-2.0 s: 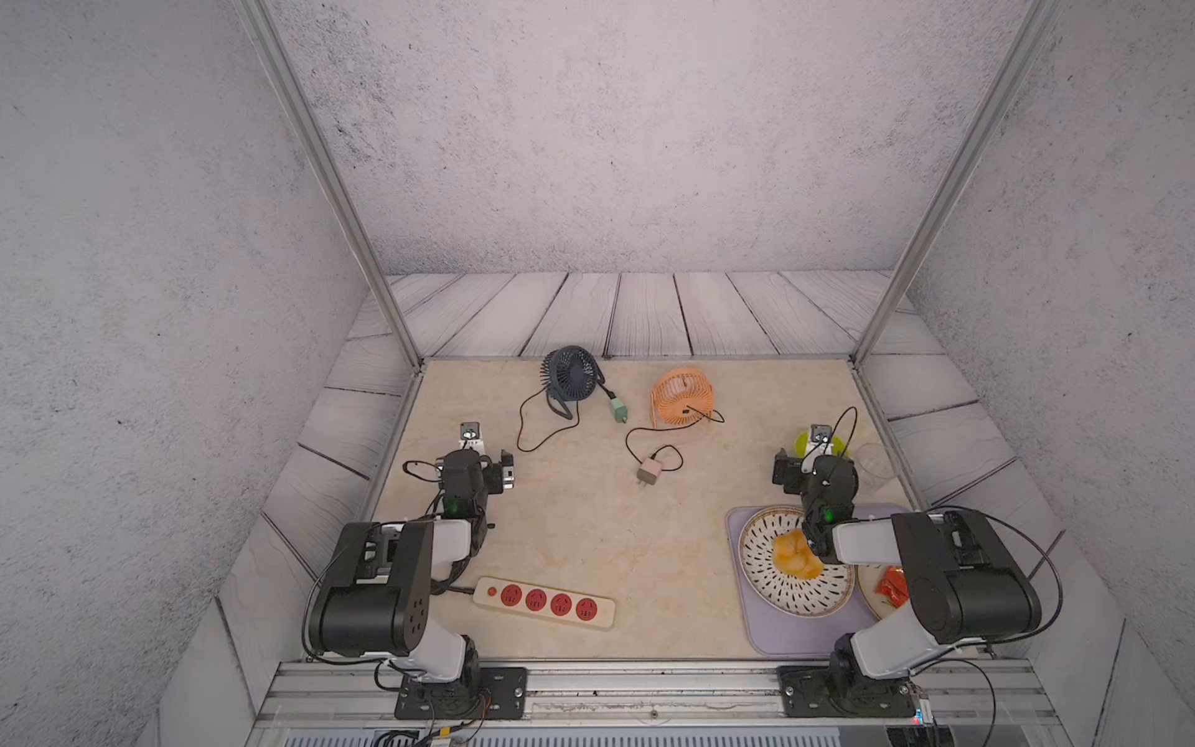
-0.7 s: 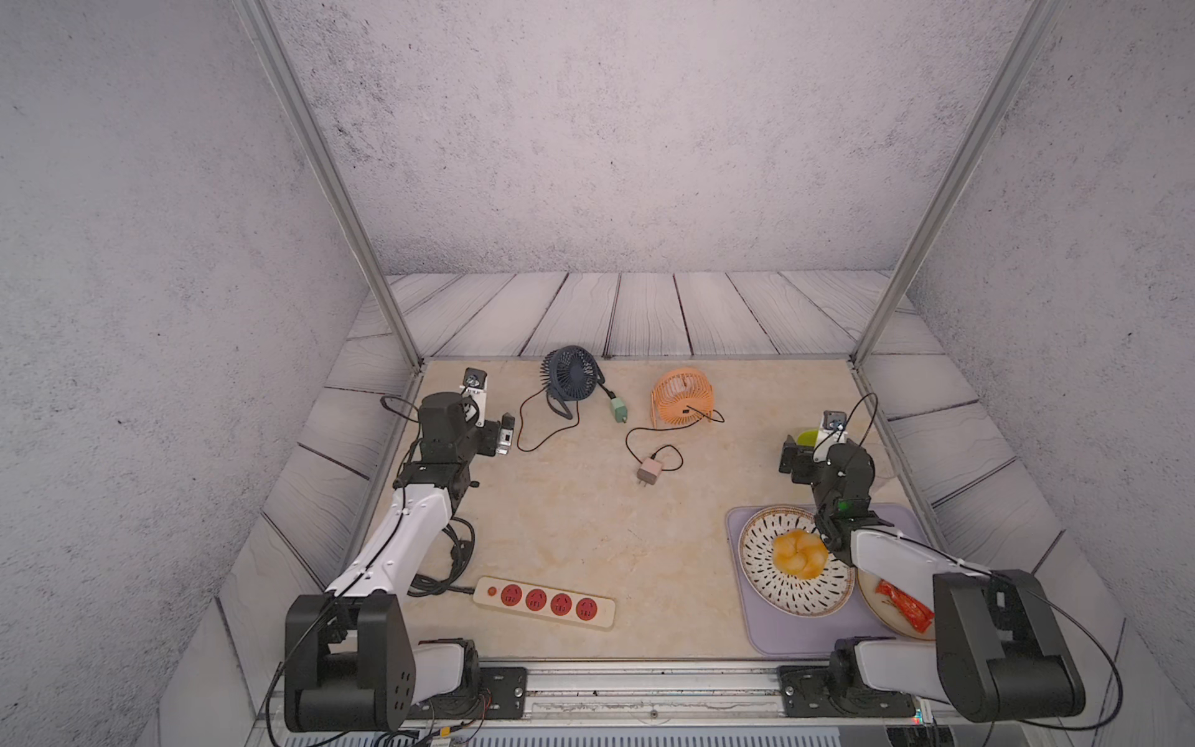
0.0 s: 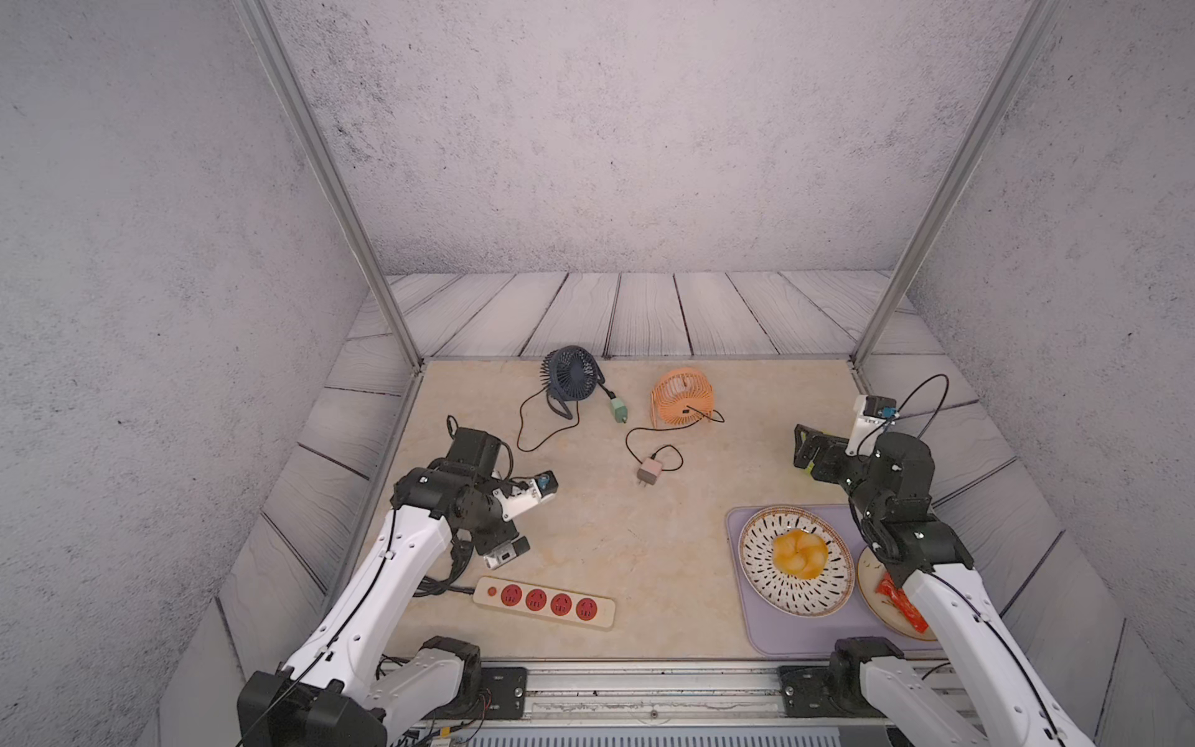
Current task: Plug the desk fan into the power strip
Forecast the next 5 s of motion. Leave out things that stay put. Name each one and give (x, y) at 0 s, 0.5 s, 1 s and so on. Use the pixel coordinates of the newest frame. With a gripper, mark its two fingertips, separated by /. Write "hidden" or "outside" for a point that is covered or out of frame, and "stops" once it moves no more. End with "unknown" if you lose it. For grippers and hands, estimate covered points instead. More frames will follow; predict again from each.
beige power strip with red sockets: (543, 601) (543, 601) (545, 601) (558, 583) (570, 555) stops
robot's left gripper: (500, 501)/(520, 549) (502, 554)/(502, 610) (502, 554)/(497, 609) (515, 530)/(512, 580) (538, 472)/(540, 518) (551, 443)/(557, 487) (530, 426)/(559, 467) (505, 435)/(550, 456) (497, 435)/(544, 450) stops
robot's right gripper: (799, 427)/(849, 438) (807, 443)/(859, 452) (808, 452)/(861, 461) (810, 452)/(862, 462) (812, 456)/(865, 466) (806, 462)/(858, 471) (780, 457)/(825, 466) (739, 434)/(778, 442) (682, 434)/(717, 439) (646, 443)/(678, 444) (636, 467)/(666, 470)

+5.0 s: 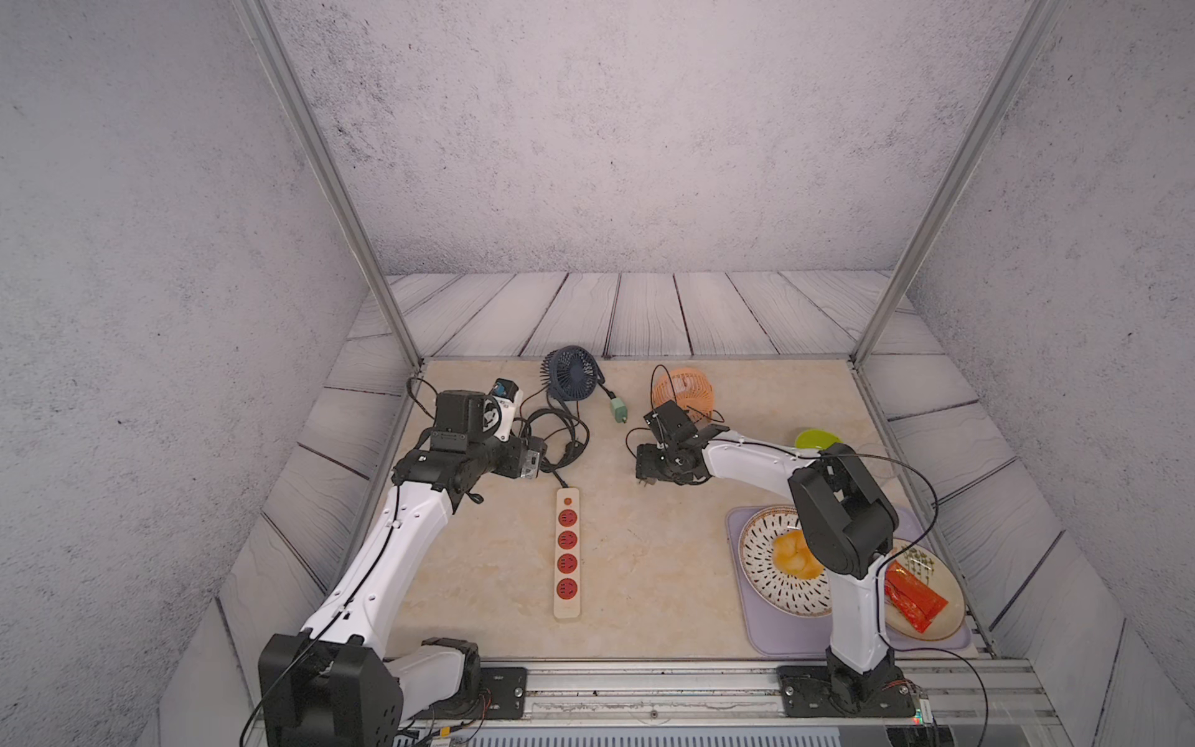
pink fan plug: (648, 472) (648, 474) (657, 482) (661, 490) (642, 500) (621, 505) (597, 535) (607, 540) stops
robot's left gripper: (497, 437)/(544, 448) (497, 437)/(544, 448) (498, 437)/(544, 448) (512, 440)/(554, 450) (558, 455)/(593, 466) (589, 473)/(616, 482) (603, 481)/(621, 487) (599, 483)/(621, 492) (557, 456)/(585, 463) (529, 448)/(561, 452) (528, 448)/(560, 453)
robot's right gripper: (636, 467)/(667, 470) (634, 466)/(662, 469) (648, 476)/(661, 477) (653, 485)/(666, 484) (629, 507)/(640, 499) (611, 501)/(621, 492) (609, 497)/(617, 489) (610, 501)/(620, 491) (627, 536)/(643, 500) (640, 518)/(645, 495) (645, 534)/(646, 519)

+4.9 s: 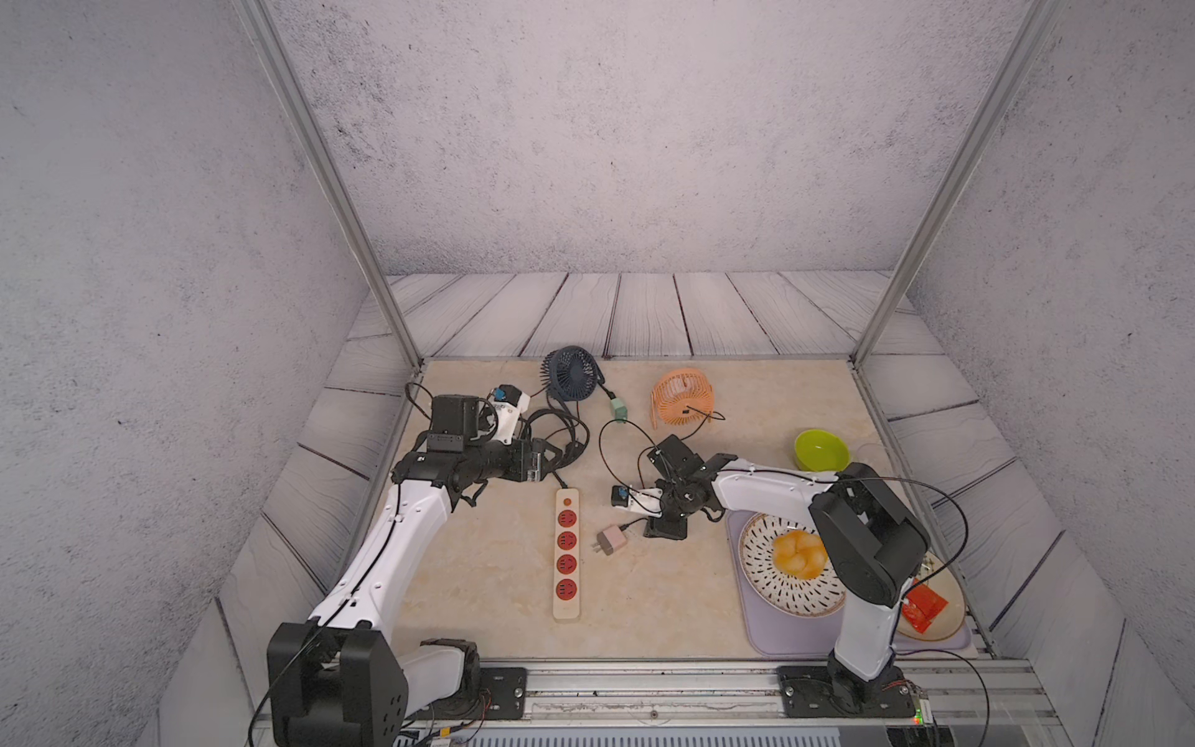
pink fan plug: (611, 540) (611, 540) (611, 540) (611, 540) (611, 540) (612, 539) (619, 538) (644, 526) (642, 475) (643, 458) (641, 453)
robot's left gripper: (528, 449)/(560, 453) (530, 450)/(562, 455) (552, 456)/(576, 468) (587, 472)/(611, 492) (626, 501)/(645, 524) (634, 508)/(648, 524) (652, 513)/(653, 514) (655, 496)/(656, 496) (641, 437)/(642, 438) (642, 417)/(642, 418) (644, 416)/(644, 417)
robot's right gripper: (646, 536)/(647, 515) (645, 523)/(645, 522) (651, 498)/(651, 497) (684, 491)/(706, 466) (717, 496)/(762, 475) (720, 499)/(765, 483) (722, 503)/(766, 489) (709, 507)/(749, 492) (686, 501)/(719, 488) (658, 501)/(683, 470) (650, 497)/(671, 459)

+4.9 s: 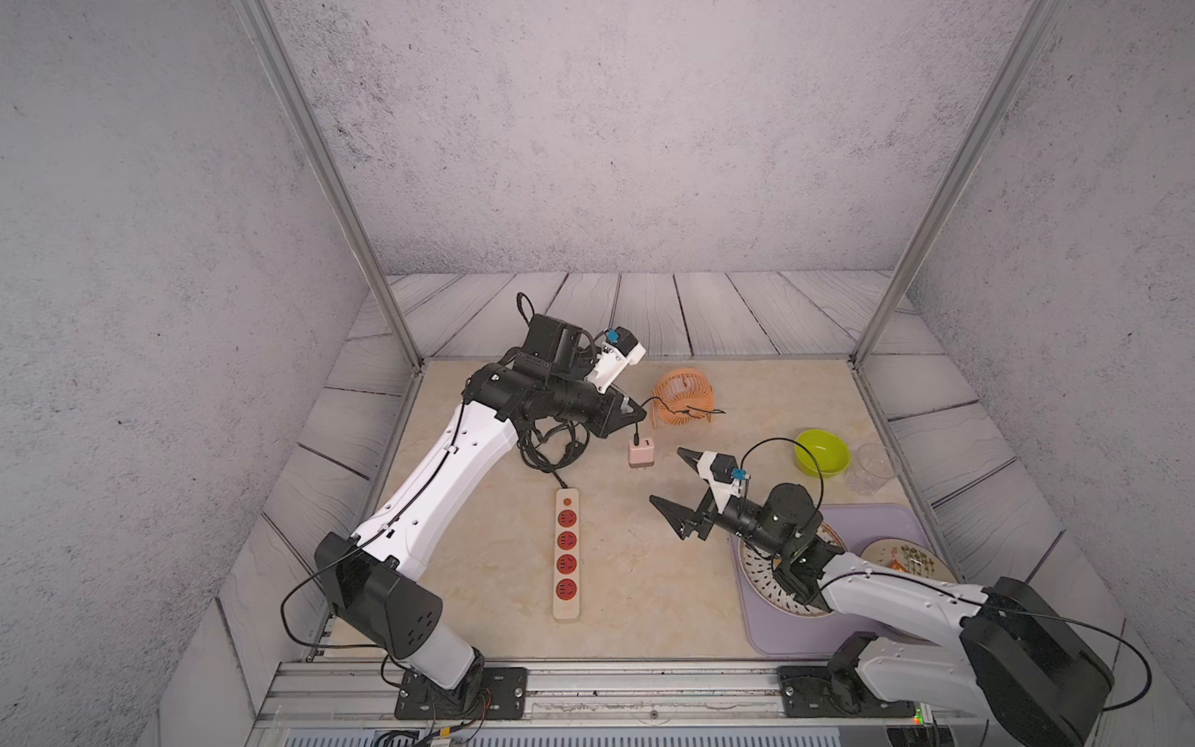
pink fan plug: (640, 452) (645, 460) (650, 456) (649, 452) (646, 451) (641, 453) (638, 454) (622, 459) (584, 473) (562, 486) (563, 497)
robot's left gripper: (642, 413)/(643, 414) (650, 423)/(651, 424) (642, 415)/(655, 429) (607, 421)/(644, 446) (616, 434)/(651, 453) (625, 440)/(651, 452) (627, 451)/(645, 459) (624, 449)/(642, 458) (576, 445)/(586, 463) (568, 487)/(566, 509) (565, 497)/(562, 516)
robot's right gripper: (651, 497)/(676, 458) (638, 482)/(645, 465) (639, 474)/(642, 468) (641, 461)/(645, 456) (636, 464)/(640, 459) (630, 467)/(634, 462) (631, 465)/(635, 460) (626, 475)/(643, 453) (683, 504)/(721, 467) (714, 504)/(760, 473) (719, 503)/(766, 473)

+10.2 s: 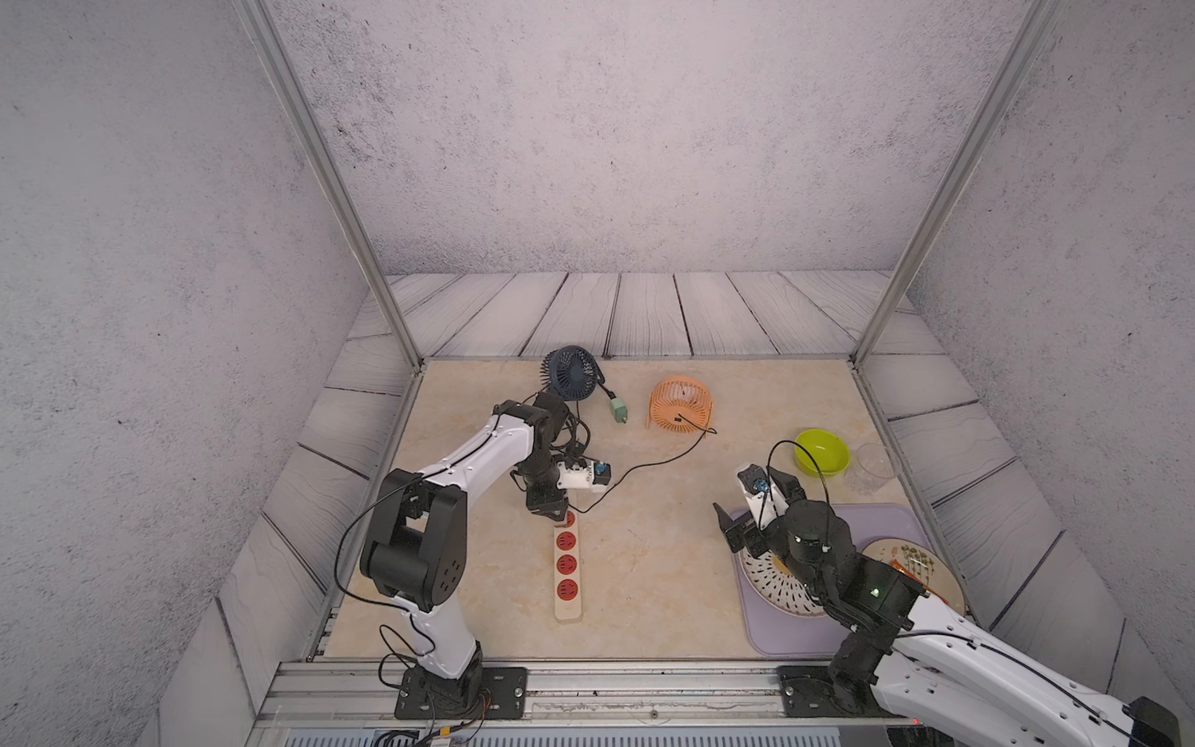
robot's left gripper: (561, 501)/(560, 519) (563, 501)/(563, 519) (565, 503)/(564, 521) (564, 504)/(564, 523) (562, 504)/(563, 522) (562, 504)/(563, 522) (564, 505)/(564, 523) (563, 499)/(564, 521) (565, 460)/(569, 508) (527, 389)/(562, 423) (513, 354)/(550, 356)
robot's right gripper: (716, 504)/(762, 475) (716, 504)/(762, 475) (714, 504)/(760, 474) (714, 504)/(760, 474) (715, 504)/(761, 475) (716, 505)/(762, 475) (716, 504)/(762, 475) (717, 504)/(764, 474) (716, 504)/(763, 475) (686, 483)/(727, 452) (625, 441)/(662, 416)

